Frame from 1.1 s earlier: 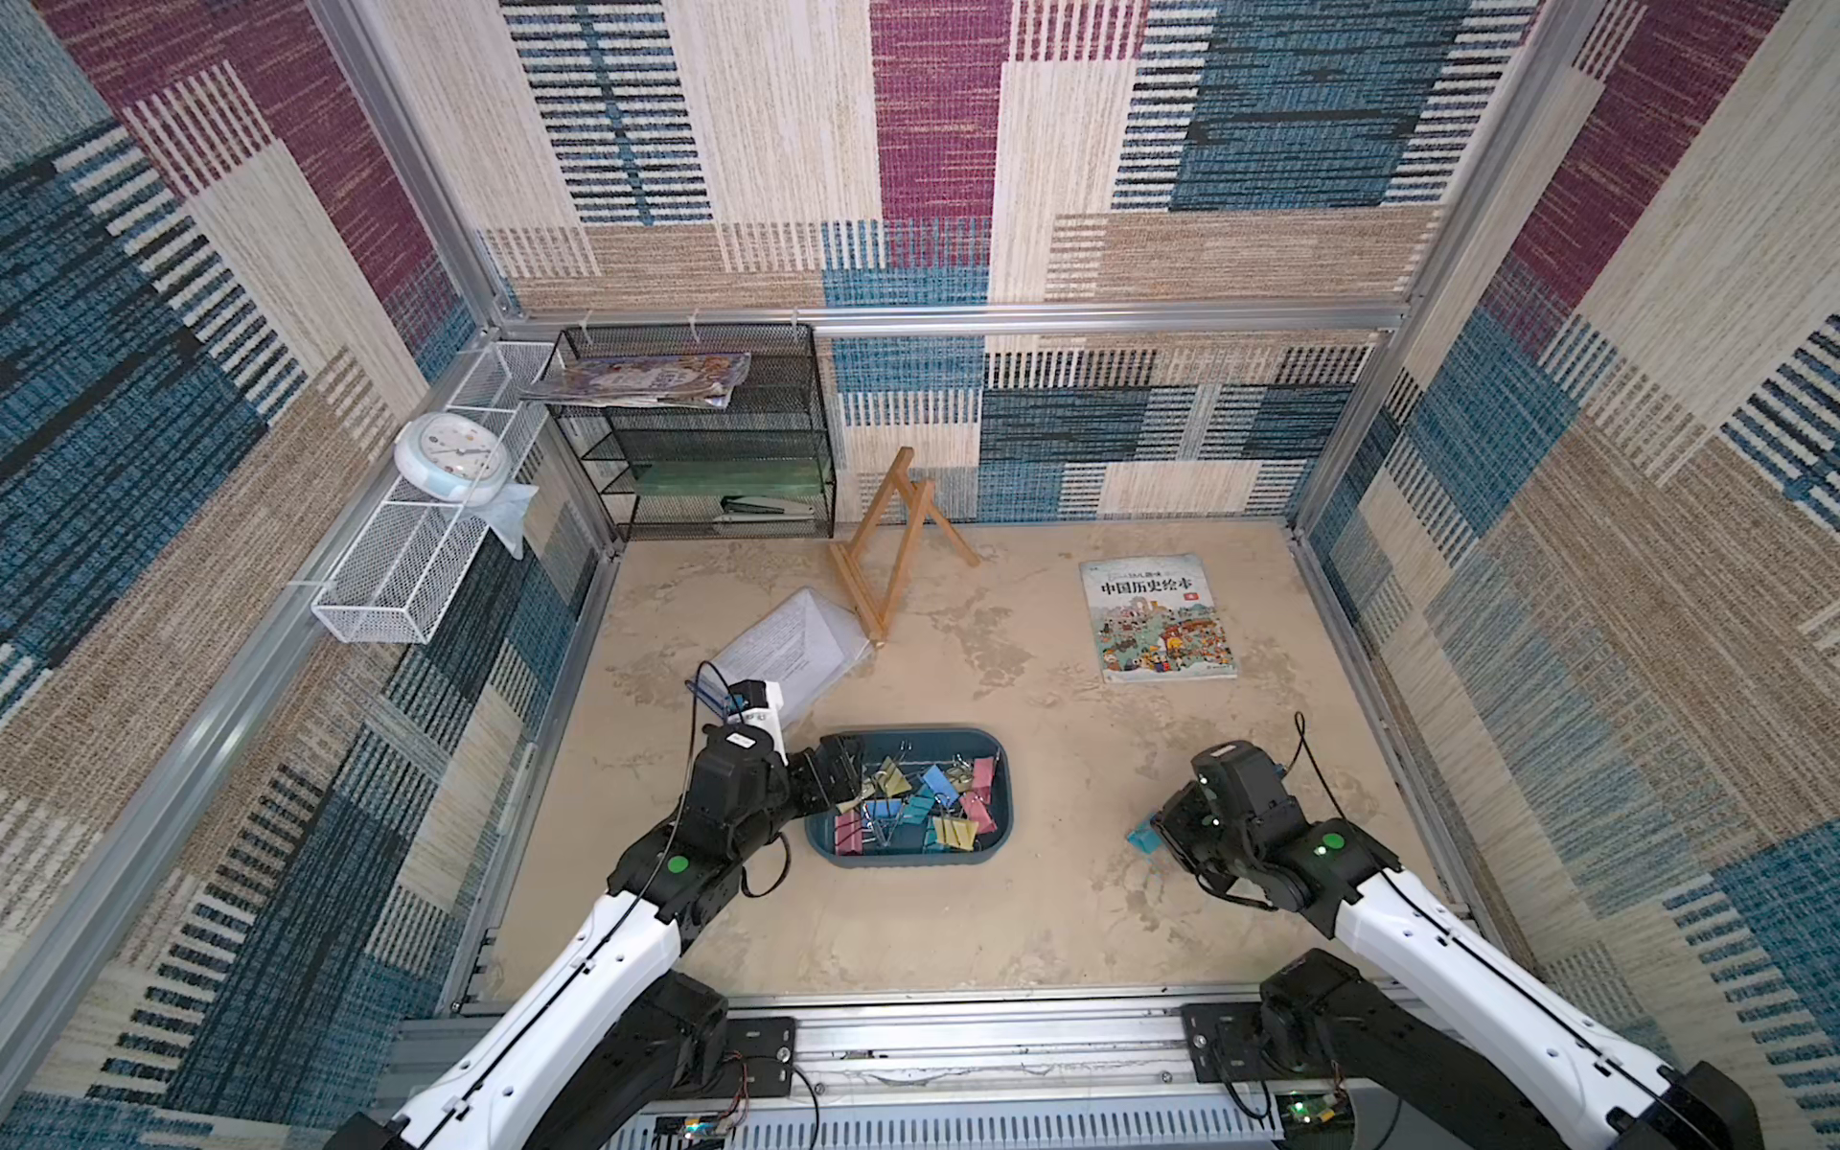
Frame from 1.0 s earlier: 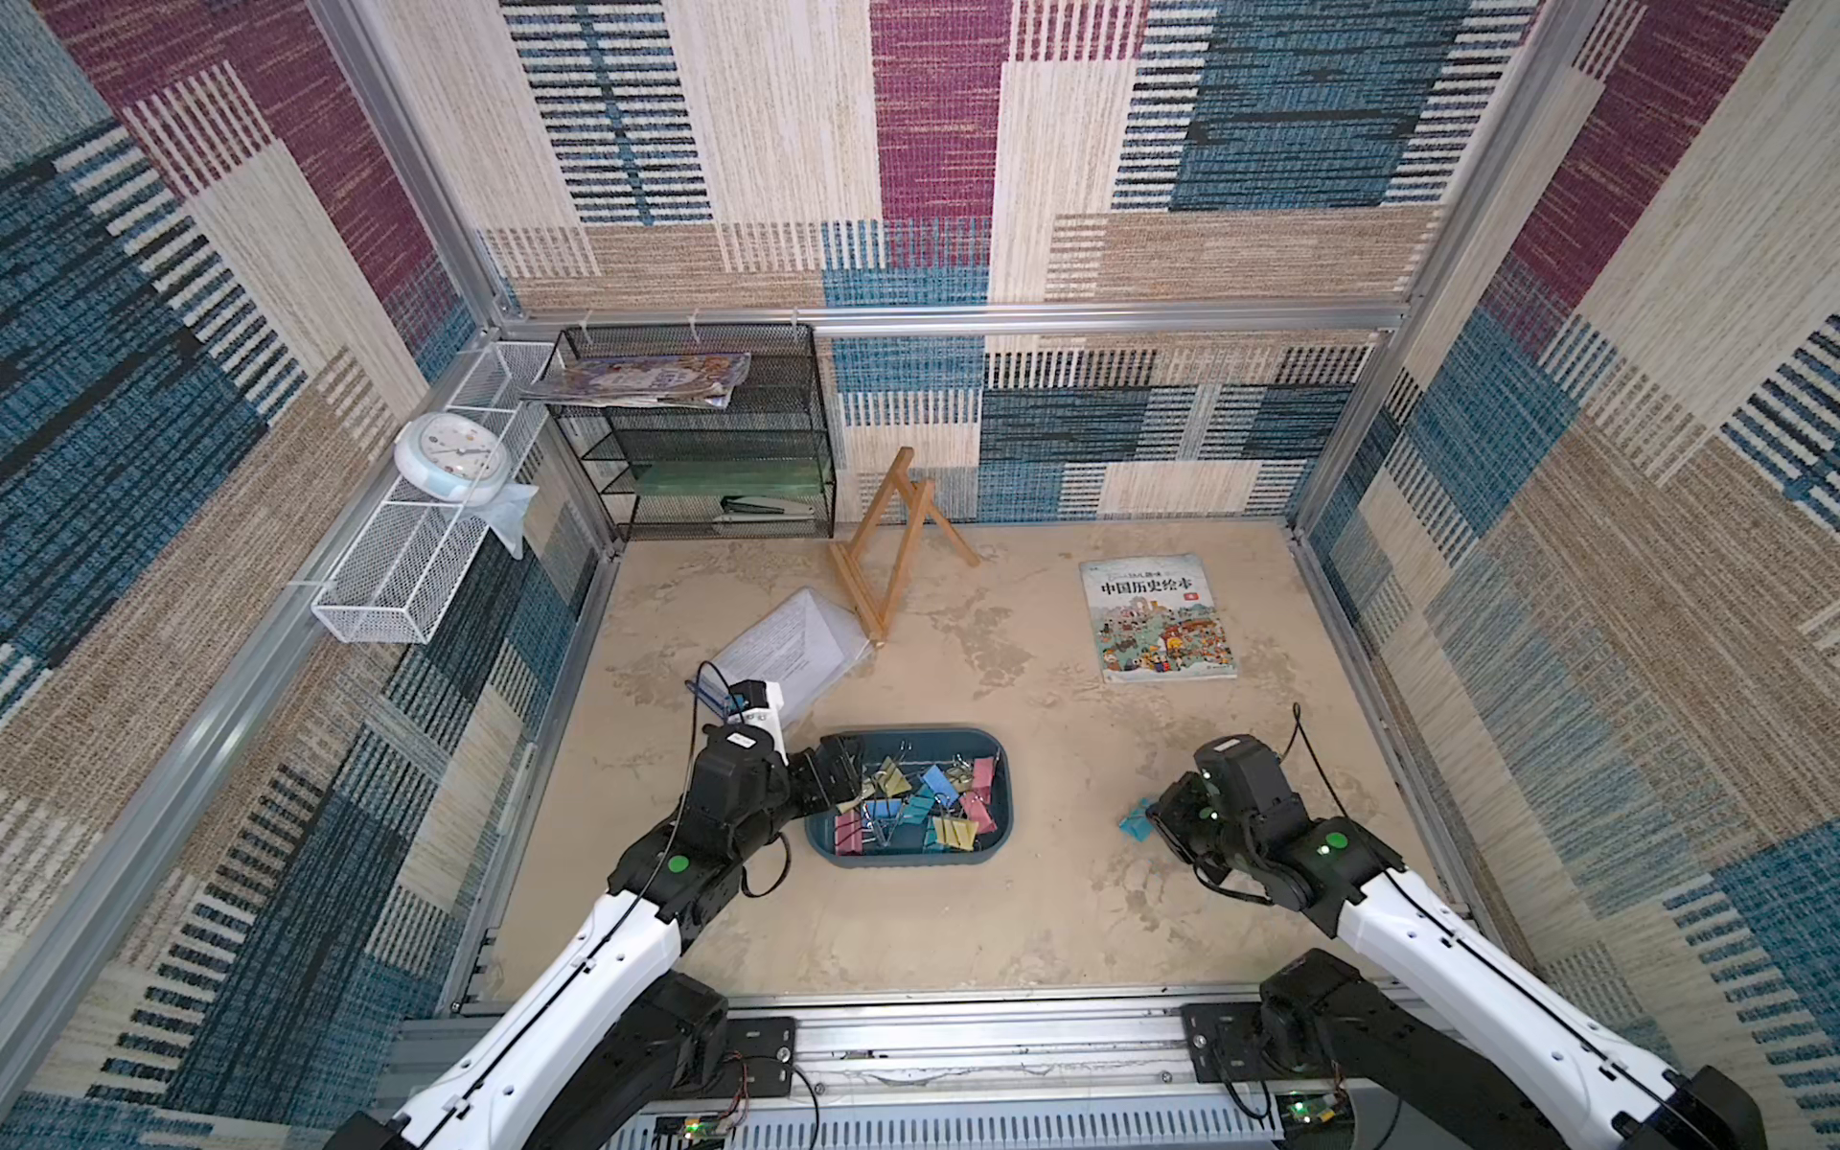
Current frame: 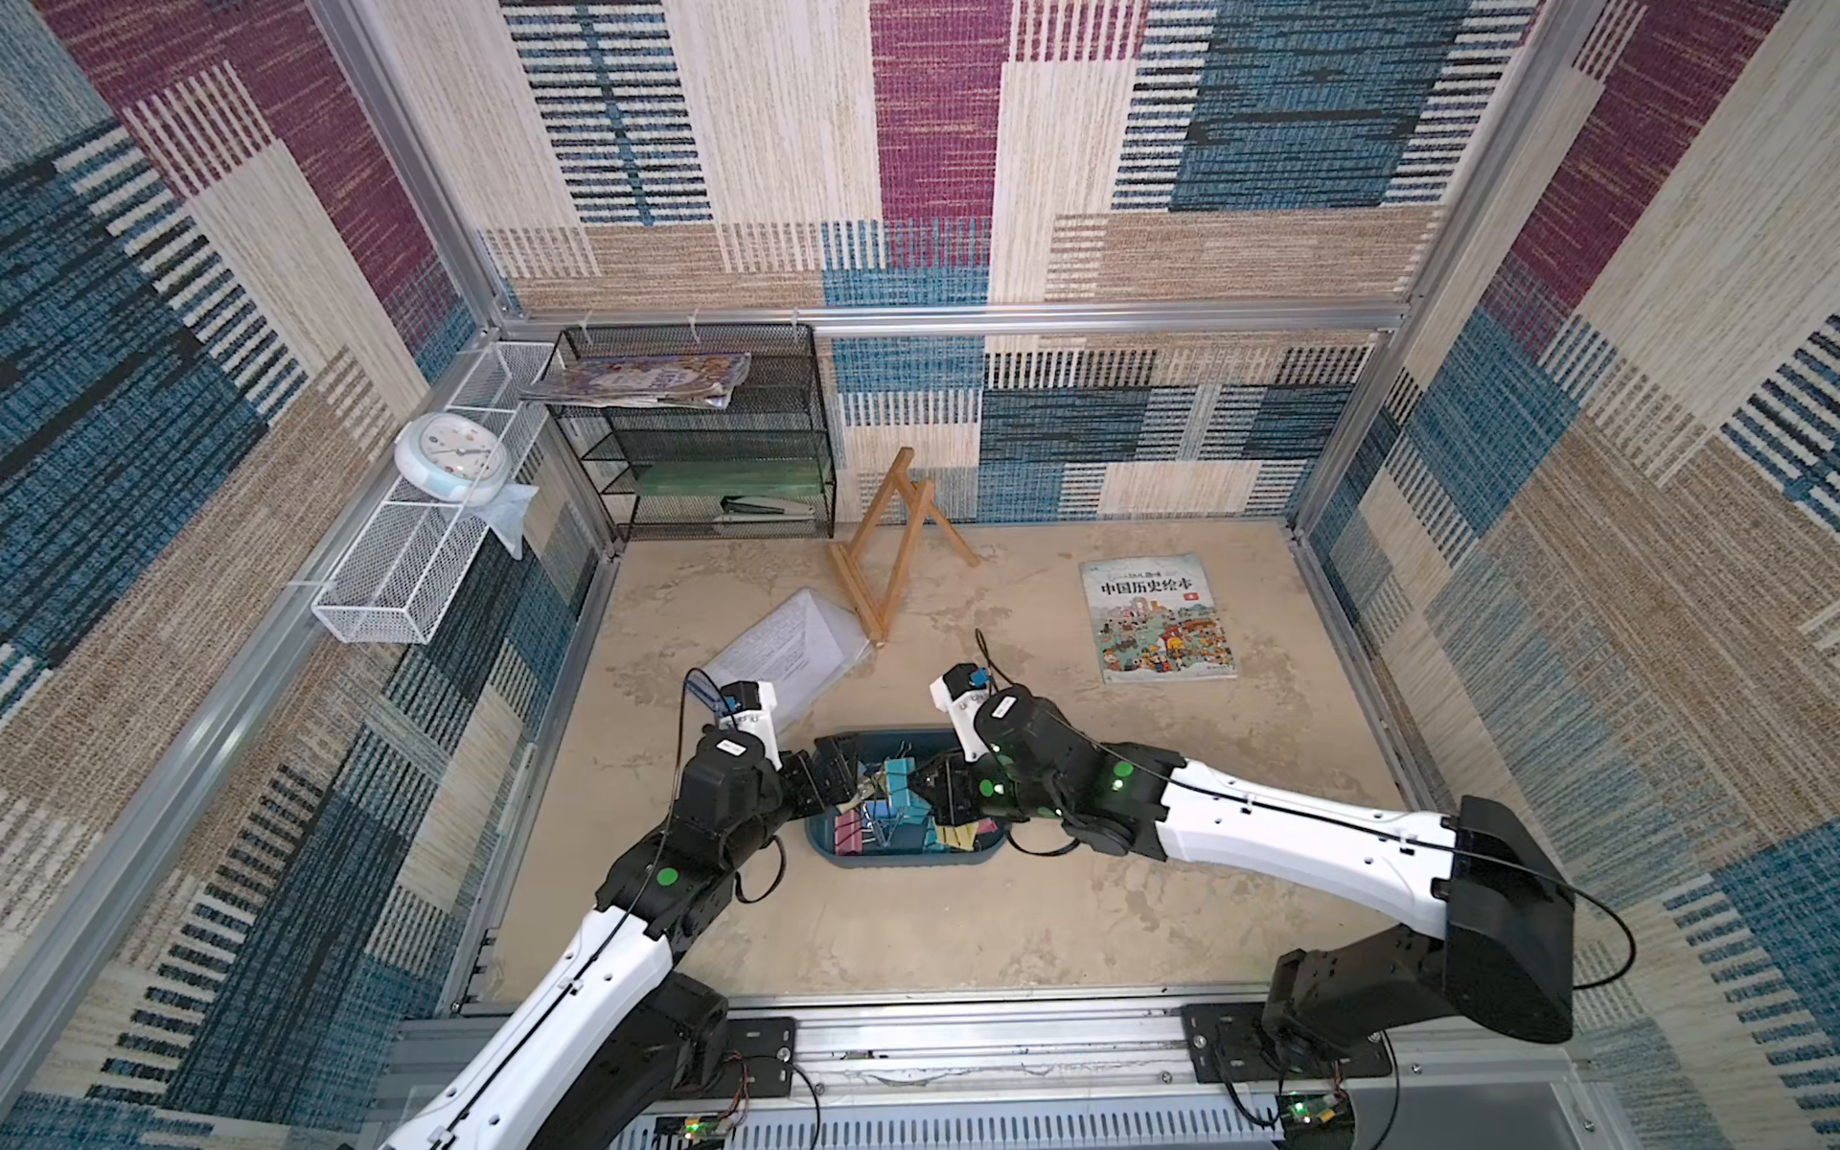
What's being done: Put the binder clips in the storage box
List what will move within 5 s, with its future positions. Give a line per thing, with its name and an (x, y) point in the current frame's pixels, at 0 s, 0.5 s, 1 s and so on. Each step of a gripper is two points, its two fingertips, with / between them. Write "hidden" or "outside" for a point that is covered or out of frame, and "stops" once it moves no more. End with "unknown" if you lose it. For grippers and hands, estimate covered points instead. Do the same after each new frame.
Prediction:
teal binder clip: (900, 779) (845, 817) stops
robot's left gripper: (793, 755)/(857, 739) (766, 758)/(833, 740) (760, 764)/(828, 745) (750, 761)/(819, 741) (693, 742)/(775, 726) (676, 714)/(754, 704) (680, 698)/(752, 688) stops
robot's right gripper: (909, 780)/(912, 779) (846, 803)/(849, 802) (834, 811)/(845, 807) (918, 727)/(942, 720) (1178, 676)/(1253, 690) (1234, 694)/(1308, 712) (1216, 679)/(1291, 692) stops

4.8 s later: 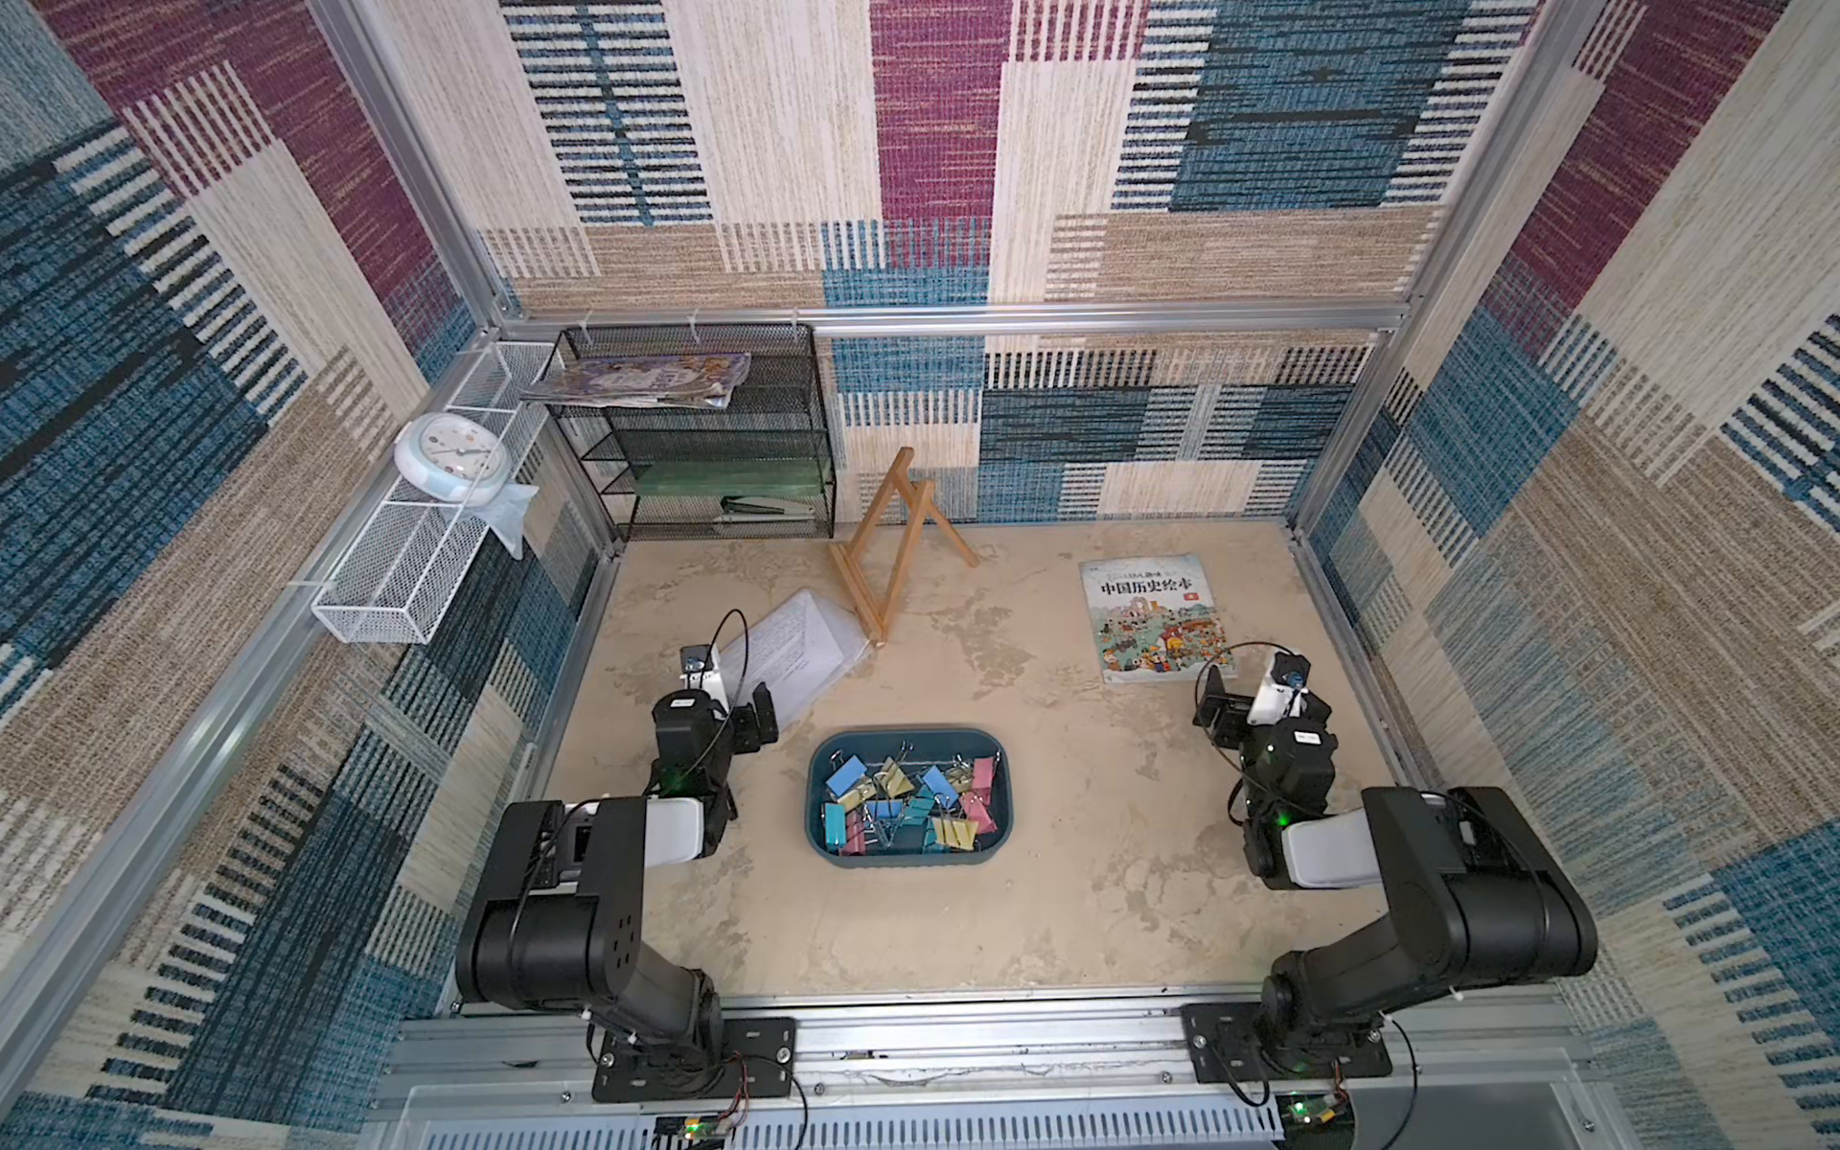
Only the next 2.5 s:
robot's right gripper: (1217, 668)/(1293, 681) (1218, 715)/(1295, 727) (1219, 664)/(1295, 676) stops

